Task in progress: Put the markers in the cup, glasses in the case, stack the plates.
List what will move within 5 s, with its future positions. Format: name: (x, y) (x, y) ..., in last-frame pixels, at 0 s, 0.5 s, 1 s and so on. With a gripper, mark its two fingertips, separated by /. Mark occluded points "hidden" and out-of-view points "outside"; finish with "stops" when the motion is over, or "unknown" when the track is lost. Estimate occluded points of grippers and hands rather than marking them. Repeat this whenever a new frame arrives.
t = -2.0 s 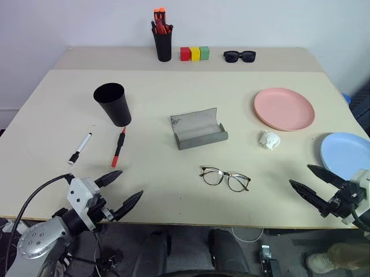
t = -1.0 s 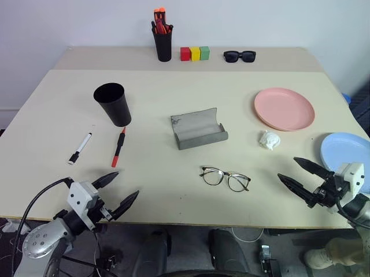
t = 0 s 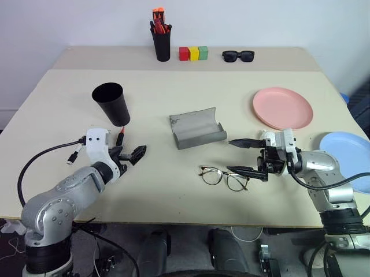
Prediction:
red and black marker: (119, 148) (115, 146) (112, 144) (109, 143) (111, 147) (118, 153) (145, 84) (94, 51) (118, 105) stops
left gripper: (122, 147)/(146, 146) (119, 145)/(136, 145) (117, 142)/(125, 144) (116, 141)/(119, 144) (119, 142)/(122, 145) (127, 145)/(129, 148) (145, 74)/(150, 77) (90, 40)/(95, 42) (82, 70)/(114, 66) (49, 90)/(81, 87) (43, 135)/(64, 133)
right gripper: (228, 142)/(226, 167) (228, 141)/(225, 165) (227, 139)/(224, 163) (227, 138)/(223, 162) (229, 138)/(224, 162) (230, 137)/(225, 161) (225, 129)/(219, 151) (210, 103)/(202, 127) (209, 100)/(201, 123) (202, 122)/(199, 148) (199, 140)/(198, 166)

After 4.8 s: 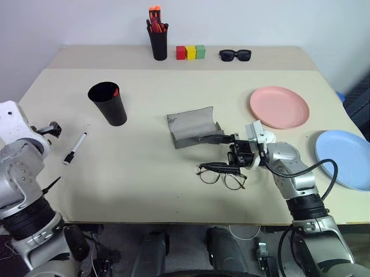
white marker with black cap: (76, 148) (74, 149) (97, 136) (125, 119) (111, 63) (96, 65) hidden hidden hidden hidden hidden
left gripper: (26, 128)/(56, 123) (68, 145)/(75, 147) (97, 138)/(100, 141) (122, 124)/(126, 127) (109, 73)/(113, 74) (94, 74)/(98, 74) (90, 73)/(119, 78) (147, 98)/(161, 111) (185, 118)/(190, 135) (187, 131)/(190, 140) (190, 141)/(190, 144)
right gripper: (199, 138)/(198, 165) (200, 143)/(198, 168) (202, 143)/(200, 168) (204, 142)/(201, 167) (205, 138)/(202, 162) (205, 136)/(203, 160) (206, 134)/(203, 158) (243, 149)/(234, 170) (269, 160)/(255, 179) (268, 156)/(254, 176) (267, 153)/(253, 172)

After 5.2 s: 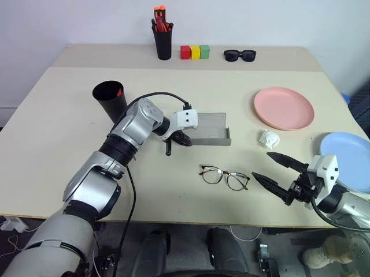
gray glasses case: (204, 129) (205, 136) (200, 137) stops
left gripper: (191, 143)/(191, 145) (192, 149)/(192, 152) (187, 152)/(188, 155) (188, 150)/(188, 153) (189, 148)/(189, 151) (191, 143)/(193, 155) (180, 149)/(180, 172) (166, 161)/(164, 188) (162, 171)/(160, 200) (163, 169)/(163, 199) (164, 169)/(164, 198)
right gripper: (267, 152)/(251, 172) (266, 159)/(251, 178) (260, 162)/(249, 184) (267, 157)/(254, 179) (276, 151)/(262, 172) (276, 149)/(262, 170) (266, 158)/(256, 179) (253, 168)/(249, 191) (235, 168)/(234, 191) (220, 160)/(222, 182) (220, 162)/(222, 184)

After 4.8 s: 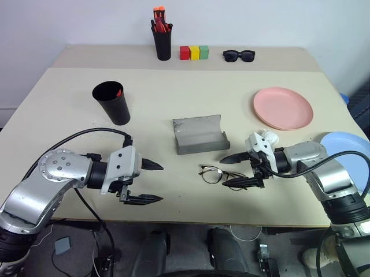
clear-lens eyeglasses: (225, 178) (225, 178) (224, 177) (223, 175) (228, 160) (220, 131) (200, 121) (197, 129) (200, 135) (203, 135) (204, 135)
left gripper: (164, 169)/(164, 199) (164, 169)/(165, 198) (163, 169)/(164, 197) (161, 168)/(162, 197) (161, 163)/(164, 191) (156, 146)/(166, 169) (148, 142)/(161, 163) (143, 147)/(156, 167) (141, 146)/(155, 166) (148, 126)/(153, 132) (165, 105)/(167, 109)
right gripper: (219, 162)/(221, 184) (222, 164)/(223, 185) (224, 169)/(225, 184) (225, 172)/(226, 180) (232, 159)/(232, 164) (223, 132)/(223, 137) (201, 122)/(201, 127) (198, 130)/(198, 134) (203, 126)/(204, 146) (229, 125)/(225, 150) (249, 148)/(238, 172)

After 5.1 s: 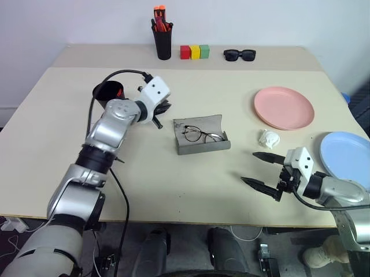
gray glasses case: (201, 135) (202, 135) (203, 138) (204, 142) stops
blue plate: (354, 162) (354, 162) (354, 162) (354, 162) (354, 162) (354, 162) (354, 162) (355, 157) (332, 130) (290, 109) (284, 105)
left gripper: (168, 102)/(171, 105) (177, 109)/(179, 112) (187, 120)/(189, 124) (196, 136)/(198, 141) (206, 135)/(208, 148) (215, 128)/(218, 154) (216, 131)/(216, 162) (215, 134)/(214, 165) (212, 131)/(214, 161) (203, 127)/(209, 155) (200, 129)/(208, 156)
right gripper: (252, 154)/(240, 177) (264, 160)/(250, 182) (269, 161)/(253, 181) (267, 159)/(251, 179) (290, 159)/(271, 173) (320, 160)/(296, 167) (327, 160)/(309, 163) (327, 153)/(317, 155) (308, 129)/(300, 133) (277, 107)/(265, 119) (276, 117)/(261, 128)

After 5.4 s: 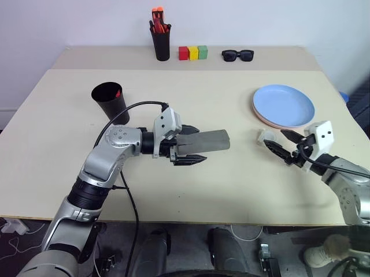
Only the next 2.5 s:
crumpled white tissue: (269, 140) (268, 138) (280, 109) (282, 100) (279, 106) (275, 113)
left gripper: (200, 131)/(208, 158) (196, 130)/(204, 157) (194, 128)/(203, 154) (178, 131)/(190, 155) (143, 146)/(161, 167) (109, 162)/(132, 178)
right gripper: (280, 130)/(264, 140) (271, 133)/(261, 138) (283, 106)/(276, 108) (290, 106)/(281, 110) (299, 134)/(285, 145) (309, 163)/(288, 179)

